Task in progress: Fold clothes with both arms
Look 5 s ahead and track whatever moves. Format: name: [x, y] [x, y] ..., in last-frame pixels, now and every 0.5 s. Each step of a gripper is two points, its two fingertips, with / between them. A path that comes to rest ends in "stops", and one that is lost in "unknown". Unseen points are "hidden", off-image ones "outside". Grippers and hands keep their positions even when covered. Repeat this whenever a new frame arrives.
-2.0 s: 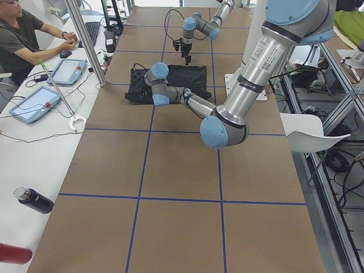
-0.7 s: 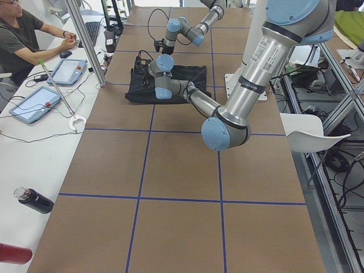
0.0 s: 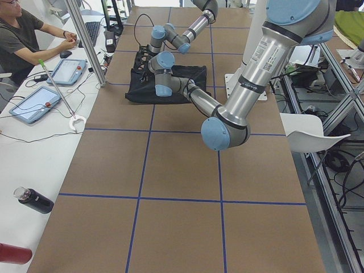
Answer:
robot's left gripper: [141, 79]/[145, 65] [141, 79]/[145, 65] [141, 79]/[145, 65] [141, 79]/[144, 65] [141, 80]/[144, 65] [146, 80]/[148, 66] [173, 82]/[172, 67] [200, 88]/[197, 74] [207, 97]/[202, 85] [208, 100]/[205, 89] [209, 100]/[205, 90]
robot's right gripper: [152, 74]/[150, 67] [151, 73]/[150, 72] [149, 71]/[149, 70] [149, 66]/[149, 66] [149, 67]/[147, 61] [152, 61]/[150, 56] [164, 53]/[165, 50] [172, 50]/[174, 48] stops

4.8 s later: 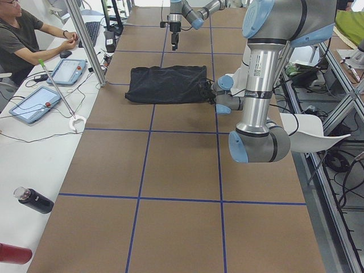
robot's left gripper: [209, 100]/[205, 89] [208, 98]/[205, 91] [207, 93]/[207, 92] [208, 84]/[208, 84] [209, 81]/[209, 81] stops
robot's right gripper: [174, 51]/[176, 49] [174, 51]/[176, 49] [174, 51]/[177, 49] [182, 54]/[186, 53] [193, 61]/[196, 59] [200, 66]/[203, 64] [202, 67]/[205, 64] stops

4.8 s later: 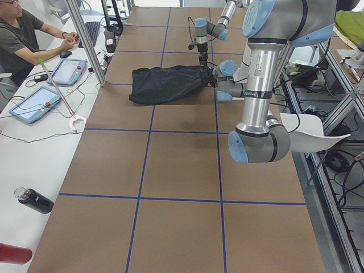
black garment: [167, 84] [167, 84] [167, 84] [171, 84] [179, 82] [181, 82] [181, 82] [175, 82] [170, 82] [164, 82] [164, 84]
robot's left gripper: [208, 79]/[208, 79] [207, 79]/[207, 79] [207, 79]/[207, 79] [208, 79]/[208, 79] [214, 81]/[214, 81] [223, 81]/[222, 81] [210, 74]/[210, 74] [180, 76]/[180, 75] [155, 86]/[155, 86] [150, 87]/[150, 87] [144, 83]/[143, 83]
robot's right gripper: [204, 69]/[206, 66] [204, 69]/[206, 67] [205, 69]/[205, 69] [207, 65]/[207, 65] [216, 60]/[216, 59] [223, 55]/[223, 55] [210, 53]/[211, 53] [190, 53]/[190, 53] [170, 54]/[170, 54] [163, 56]/[164, 56] [163, 56]/[163, 56]

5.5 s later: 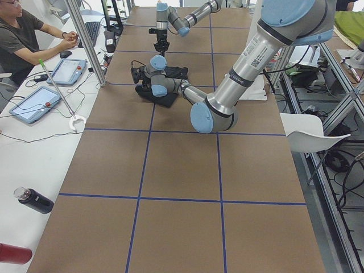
robot's left gripper: [142, 86]/[140, 79] [143, 87]/[140, 73] [151, 95]/[151, 80] [156, 108]/[157, 93] [155, 116]/[157, 100] stops
robot's right gripper: [161, 57]/[163, 57] [155, 55]/[163, 54] [156, 60]/[162, 59] [161, 70]/[164, 66] [170, 80]/[168, 72] [173, 88]/[169, 79] [176, 93]/[172, 85] [178, 95]/[175, 88] [179, 95]/[176, 90] [178, 94]/[177, 92] [177, 92]/[177, 91]

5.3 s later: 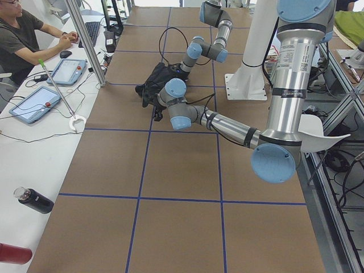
robot's left gripper: [154, 117]/[155, 101] [153, 115]/[154, 99] [153, 112]/[154, 97] [153, 112]/[154, 97] [153, 112]/[154, 97] [142, 122]/[146, 107] [126, 138]/[133, 124] [120, 157]/[128, 143] [124, 173]/[133, 159] [131, 183]/[141, 166] [134, 199]/[144, 180]
robot's right gripper: [174, 88]/[174, 88] [164, 76]/[164, 75] [155, 63]/[155, 63] [153, 60]/[153, 59] [151, 57]/[149, 50] [151, 37]/[149, 30] [158, 26]/[157, 20] [159, 24]/[159, 17] [162, 21]/[163, 15] [166, 16]/[167, 11] [172, 12]/[173, 8]

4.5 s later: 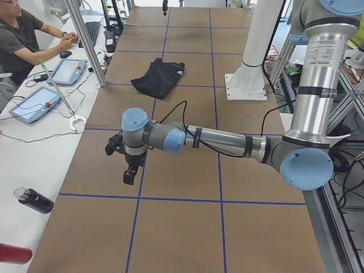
robot's left gripper: [131, 183]/[141, 166] [134, 199]/[144, 180] [150, 206]/[157, 186] [152, 201]/[158, 181] [155, 206]/[160, 186] stops
robot's right gripper: [166, 16]/[167, 11] [173, 12]/[173, 8] [178, 10]/[178, 7] [179, 10]/[180, 7] [179, 10]/[180, 7] [178, 6]/[178, 2] stops

